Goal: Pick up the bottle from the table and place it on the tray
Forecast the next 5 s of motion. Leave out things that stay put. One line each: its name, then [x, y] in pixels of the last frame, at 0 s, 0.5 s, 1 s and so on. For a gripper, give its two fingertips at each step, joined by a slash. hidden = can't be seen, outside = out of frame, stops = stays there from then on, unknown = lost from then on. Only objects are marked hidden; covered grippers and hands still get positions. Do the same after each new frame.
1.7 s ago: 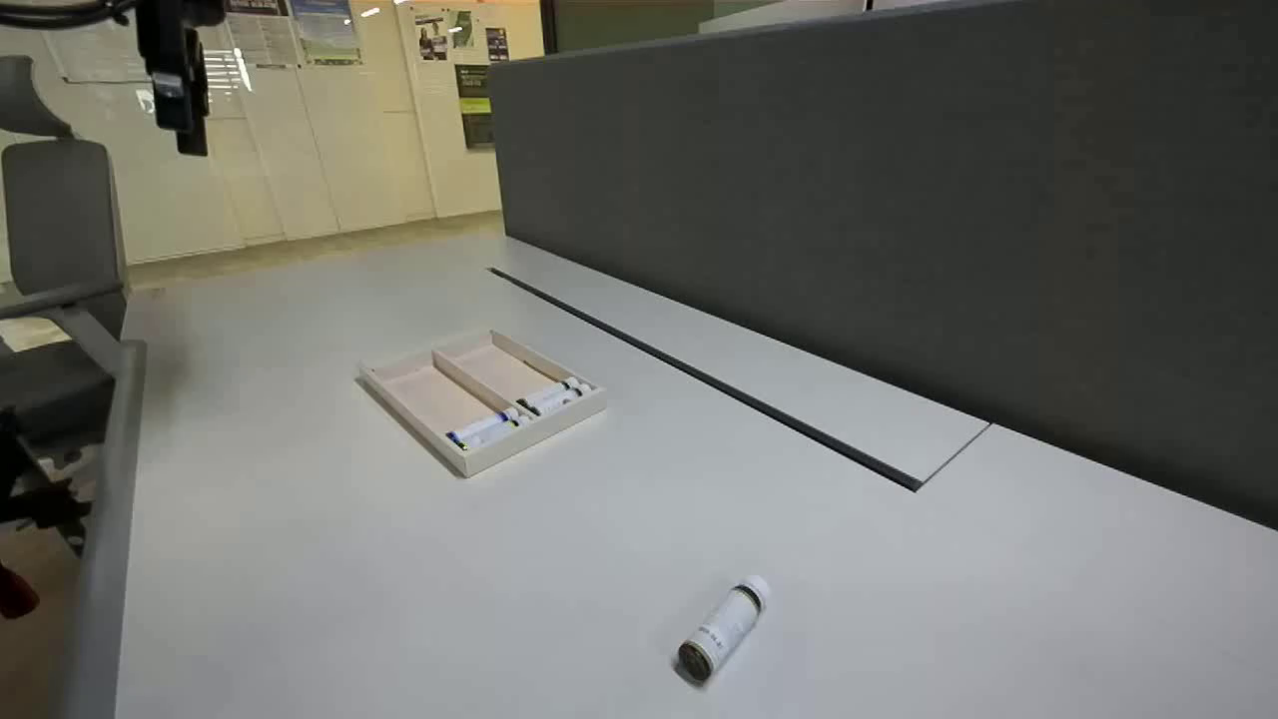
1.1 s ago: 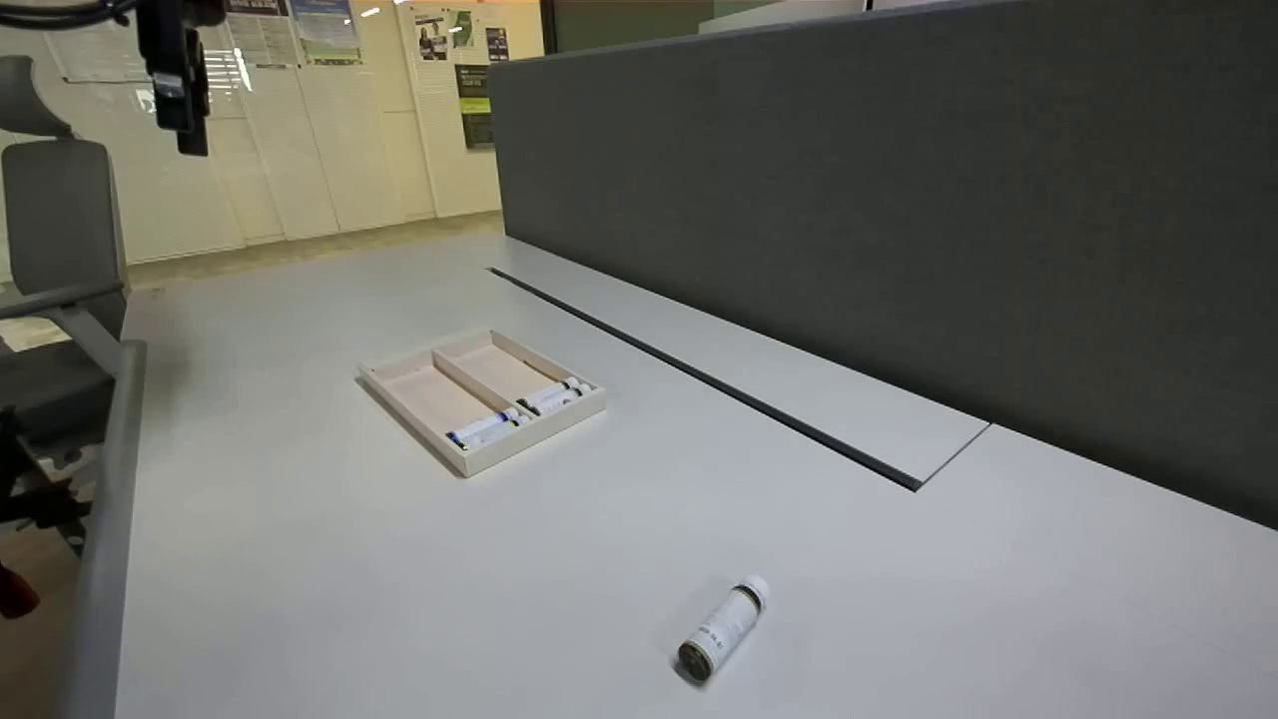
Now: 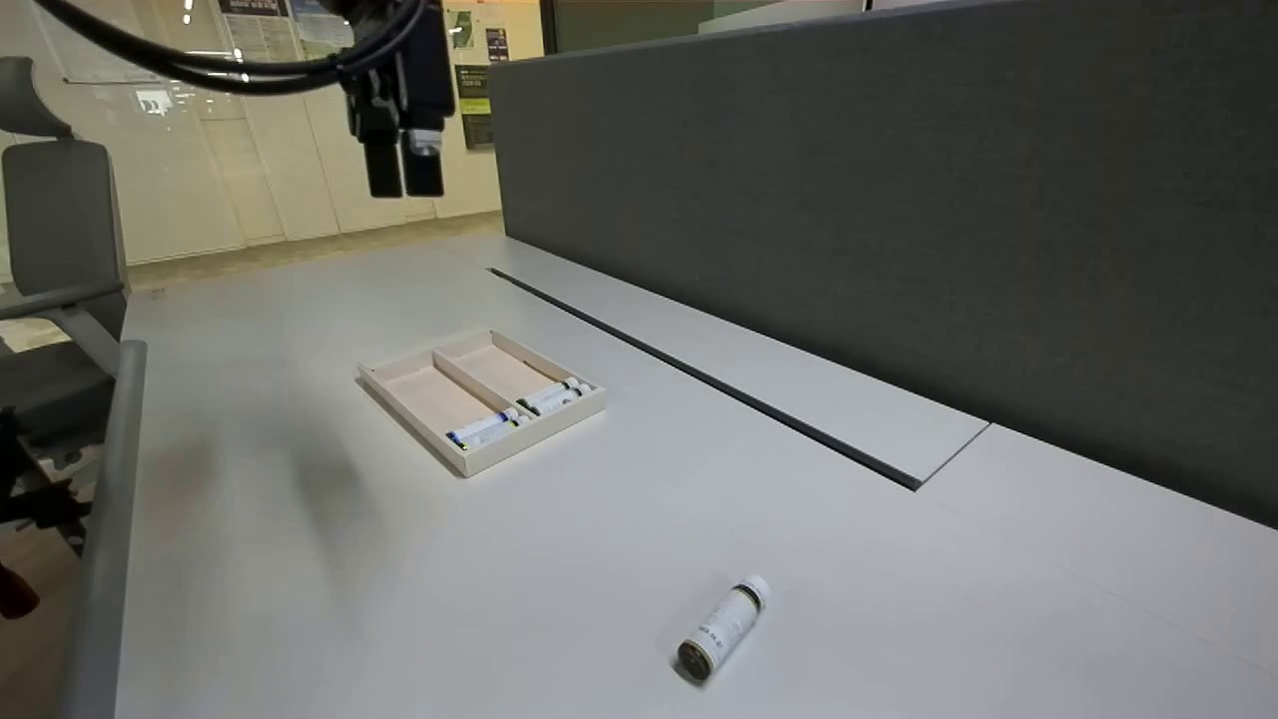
gripper: [428, 194]/[389, 197] [471, 207]/[432, 207] [471, 213]/[435, 212] [699, 214]/[598, 226] [829, 347]/[687, 321] [828, 331]/[686, 310] [770, 454]/[653, 396] [765, 636]/[654, 551] [765, 671]/[677, 601] [740, 650]/[708, 624] [724, 626]/[724, 626]

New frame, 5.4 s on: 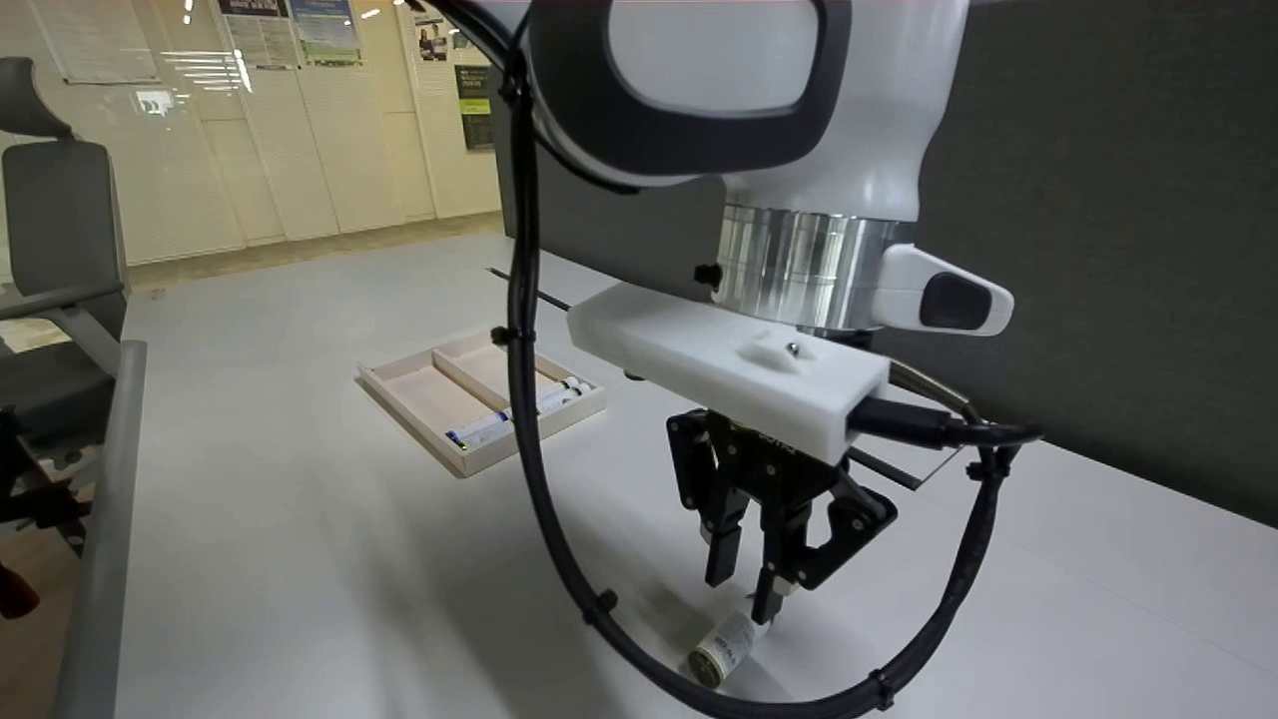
small white-labelled bottle: [733, 639] [733, 639] [733, 641] [713, 543] [652, 428] [588, 391] [576, 386] [565, 381] [537, 374] [521, 373] [520, 372]
gripper: [766, 617]/[725, 588] [779, 688]/[688, 609] [742, 682]/[705, 649] [722, 598]/[694, 576] [654, 444]/[632, 433] [578, 396]/[560, 387] [582, 406]/[564, 397] [572, 402]/[555, 393] [537, 390]/[521, 382] [511, 392]/[495, 384] [515, 388]/[499, 380]

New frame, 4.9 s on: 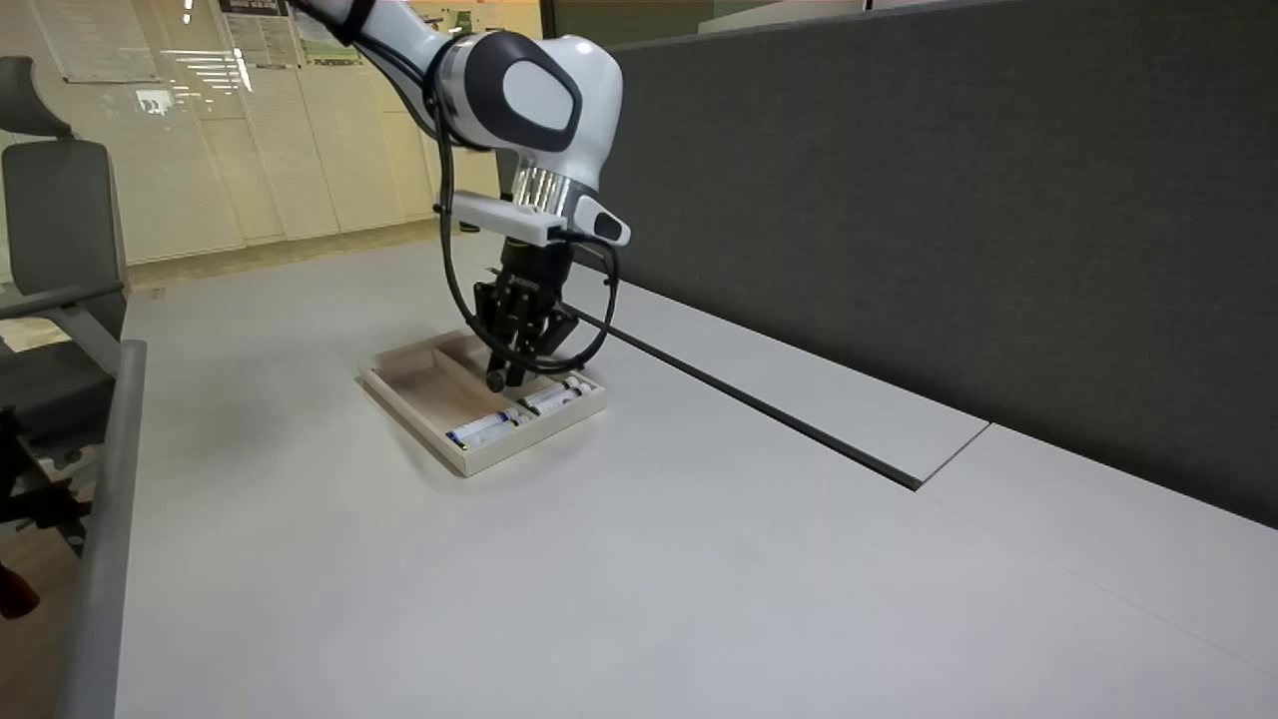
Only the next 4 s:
small white-labelled bottle: [517, 372] [536, 377] [549, 377] [551, 380] stops
gripper: [513, 388]/[497, 380] [532, 392]/[516, 385] [547, 396]/[523, 385] [558, 376]/[522, 361] [536, 363]/[530, 361] [527, 384]/[526, 384] [542, 386]/[541, 386] [554, 384]/[553, 384] [562, 345]/[561, 344]

